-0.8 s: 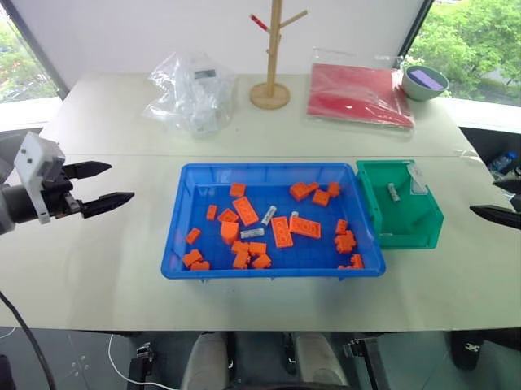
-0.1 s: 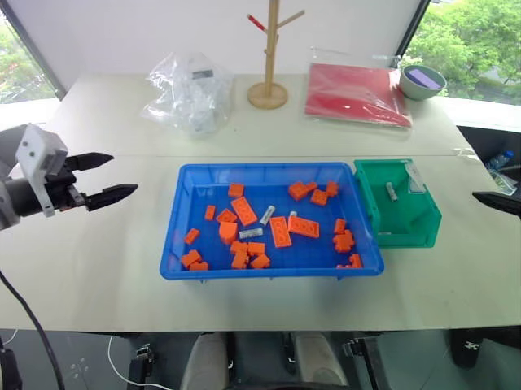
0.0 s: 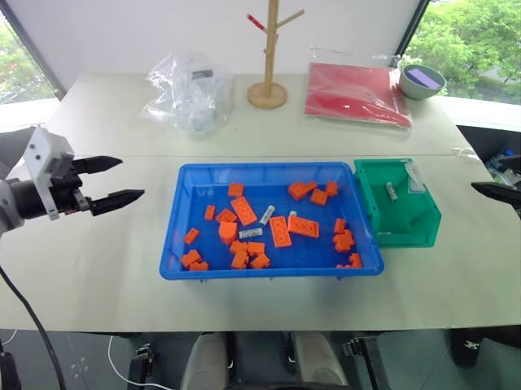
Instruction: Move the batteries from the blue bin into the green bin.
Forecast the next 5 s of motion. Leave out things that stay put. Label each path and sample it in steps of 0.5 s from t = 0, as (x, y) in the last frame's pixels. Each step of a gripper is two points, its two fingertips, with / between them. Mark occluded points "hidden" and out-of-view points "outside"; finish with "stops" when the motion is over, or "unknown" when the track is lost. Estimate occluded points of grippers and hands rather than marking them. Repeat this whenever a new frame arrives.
grey battery: (252, 233) (252, 233) (252, 233) (256, 227) (276, 199) (296, 171) (341, 163) (367, 186) (393, 210) (398, 214) (398, 214)
grey battery: (269, 214) (269, 214) (269, 214) (268, 215) (267, 215) (265, 215) (265, 215) (265, 215) (265, 215) (264, 213) (299, 157)
long orange brick: (245, 210) (245, 210) (245, 210) (245, 210) (245, 210) (245, 210) (245, 211) (244, 211) (243, 211) (238, 213) (235, 214)
long orange brick: (304, 227) (304, 227) (304, 227) (305, 227) (308, 227) (311, 228) (313, 228) (313, 228) (313, 228) (313, 228) (317, 231)
left gripper: (123, 161)/(145, 191) (187, 191)/(193, 233) (191, 191)/(197, 235) (195, 191)/(202, 234) (199, 189)/(205, 233) (203, 188)/(209, 231) (204, 190)/(209, 231) (204, 187)/(210, 228) (204, 184)/(211, 226) (201, 181)/(211, 221) (198, 178)/(210, 216)
right gripper: (497, 160)/(471, 184) (314, 145)/(310, 184) (274, 191)/(271, 215) (252, 214)/(251, 229) (275, 190)/(273, 202) (297, 165)/(294, 176) (324, 158)/(320, 170) (302, 178)/(294, 196) (280, 199)/(269, 222) (271, 208)/(264, 221) (302, 158)/(298, 165)

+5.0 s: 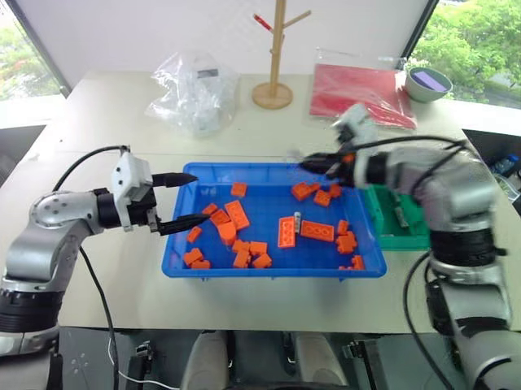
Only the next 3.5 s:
grey battery: (299, 157) (405, 184) (386, 226) (388, 230) stops
grey battery: (296, 222) (294, 222) (294, 222) (294, 222) (294, 222) (295, 221) (343, 219) (391, 218)
left gripper: (198, 178)/(210, 216) (207, 179)/(219, 218) (208, 180)/(220, 218) (206, 178)/(218, 217) (207, 176)/(219, 216) (209, 173)/(220, 214) (200, 171)/(212, 210) (191, 170)/(204, 206)
right gripper: (302, 158)/(298, 165) (410, 188)/(404, 193) (353, 157)/(338, 175) (304, 195)/(302, 231) (298, 200)/(294, 234) (293, 208)/(291, 232) (350, 191)/(336, 214) (406, 175)/(381, 197)

